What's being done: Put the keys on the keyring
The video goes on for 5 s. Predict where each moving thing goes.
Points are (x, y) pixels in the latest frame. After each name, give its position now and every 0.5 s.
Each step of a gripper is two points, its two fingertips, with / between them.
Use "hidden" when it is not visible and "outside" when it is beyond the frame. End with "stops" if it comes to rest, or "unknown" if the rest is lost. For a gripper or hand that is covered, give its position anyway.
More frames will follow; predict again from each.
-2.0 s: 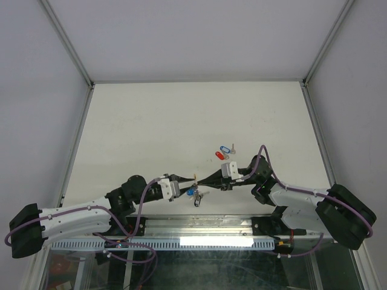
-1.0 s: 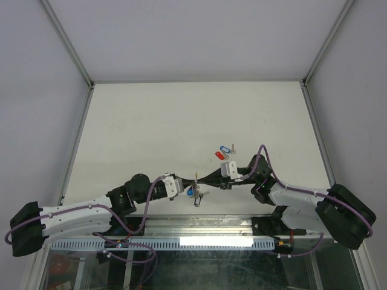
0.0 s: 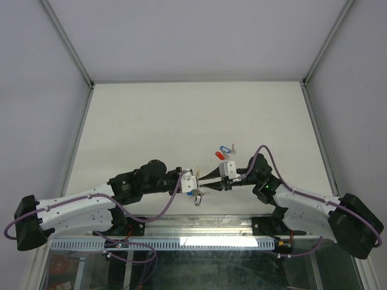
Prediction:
robot's left gripper: (193, 179)/(194, 180) (194, 179)/(194, 179) (193, 179)/(193, 180) (191, 174)/(191, 177) (189, 174)/(190, 180) (192, 174)/(193, 181) (194, 178)/(195, 179) (192, 180)/(192, 180) (192, 179)/(192, 180) (192, 179)/(192, 180) (190, 171)/(191, 180)
robot's right gripper: (199, 185)/(198, 180) (195, 179)/(195, 174) (196, 177)/(196, 177) (195, 176)/(195, 176) (194, 176)/(194, 176) (194, 176)/(194, 176) (195, 176)/(195, 176) (196, 180)/(196, 175) (193, 182)/(192, 177) stops

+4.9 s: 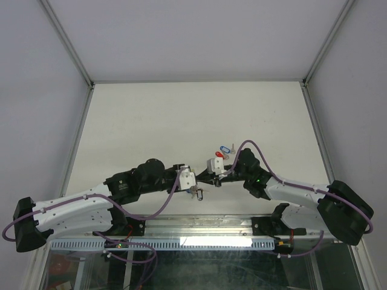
metal keyring with tagged keys: (196, 186) (195, 186) (198, 185) (204, 184) stops
key with red tag: (221, 156) (221, 156) (221, 156) (221, 156) (221, 156) (222, 156) (223, 157) (224, 157) (223, 158) (220, 156) (213, 150)
robot's left gripper: (190, 173)/(191, 181) (187, 172)/(190, 180) (184, 155)/(197, 168) (181, 129)/(196, 136) (213, 135)/(220, 141) (221, 147)/(224, 152) (222, 153)/(225, 157) (223, 155)/(226, 159) (225, 156)/(226, 158) (224, 156)/(224, 156) (215, 143)/(215, 144)
robot's right gripper: (191, 180)/(191, 180) (194, 178)/(194, 178) (202, 175)/(202, 175) (211, 176)/(211, 176) stops

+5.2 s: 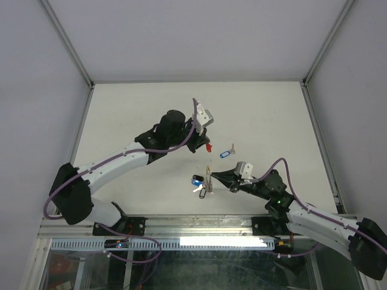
key with red tag: (208, 146) (190, 160) (191, 167) (192, 174) (195, 176) (197, 177) stops
robot's left gripper: (209, 140)/(210, 141) (192, 156)/(193, 157) (192, 166)/(192, 167) (193, 173)/(193, 174) (195, 174)/(195, 175) (196, 176)/(196, 177) (196, 177)/(196, 177) (195, 178)/(195, 178) (196, 178)/(196, 179) (195, 168)/(195, 174) (191, 162)/(194, 168)
robot's right gripper: (211, 174)/(211, 174) (208, 173)/(208, 173) (203, 179)/(203, 179) (200, 178)/(200, 178) (199, 179)/(199, 179) (199, 177)/(199, 177) (199, 175)/(199, 175) (200, 174)/(200, 174) stops

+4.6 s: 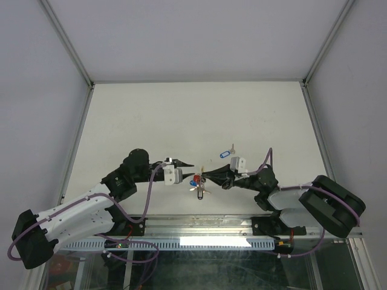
robot's left gripper: (194, 166)/(195, 172) (192, 164)/(195, 170) (196, 172)/(197, 179) (196, 170)/(198, 176) (198, 173)/(199, 178) (201, 174)/(201, 176) (202, 173)/(203, 174) (198, 169)/(198, 170) (195, 170)/(195, 171) (191, 169)/(191, 169) (192, 169)/(191, 170)
robot's right gripper: (201, 173)/(201, 173) (202, 173)/(202, 173) (202, 173)/(202, 173) (202, 174)/(202, 174) (202, 174)/(202, 174) (202, 174)/(202, 174) (204, 175)/(204, 171) (209, 177)/(210, 171) (205, 176)/(206, 170) (198, 173)/(199, 168) (193, 172)/(194, 167)

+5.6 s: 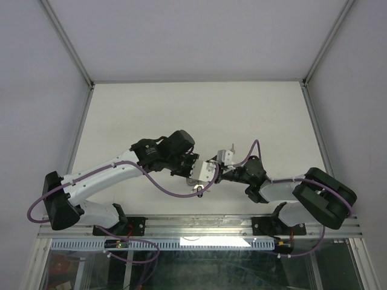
robot's left gripper: (191, 169)/(191, 170) (191, 169)/(191, 170) (191, 170)/(191, 170) (191, 166)/(189, 172) (190, 168)/(189, 175) (194, 168)/(193, 172) (194, 171)/(194, 173) (193, 174)/(193, 175) (196, 175)/(196, 176) (195, 173)/(195, 179) (193, 168)/(196, 174)
robot's right gripper: (191, 171)/(192, 166) (191, 171)/(192, 167) (191, 169)/(191, 169) (194, 171)/(194, 171) (197, 171)/(197, 171) stops

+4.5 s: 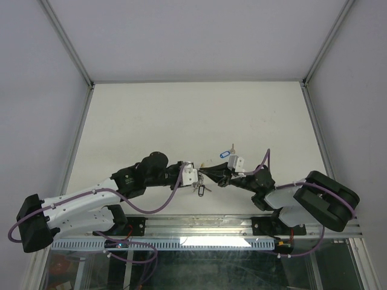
metal keyring with tagged keys: (200, 181) (200, 181) (199, 183) (198, 184) (198, 183) (199, 182) (194, 181) (188, 177) stops
robot's left gripper: (195, 173)/(195, 179) (194, 168)/(196, 174) (194, 173)/(196, 178) (196, 178)/(197, 180) (197, 176)/(197, 177) (194, 174)/(194, 175) (186, 166)/(186, 166) (174, 159)/(174, 160) (180, 157)/(180, 158) stops
robot's right gripper: (199, 168)/(199, 168) (198, 170)/(198, 170) (197, 174)/(197, 174) (197, 177)/(197, 177) (198, 177)/(198, 176) (206, 171)/(208, 165) (204, 177)/(206, 171) (200, 175)/(202, 169) (195, 170)/(196, 164) (187, 163)/(189, 157) (184, 161)/(185, 155)

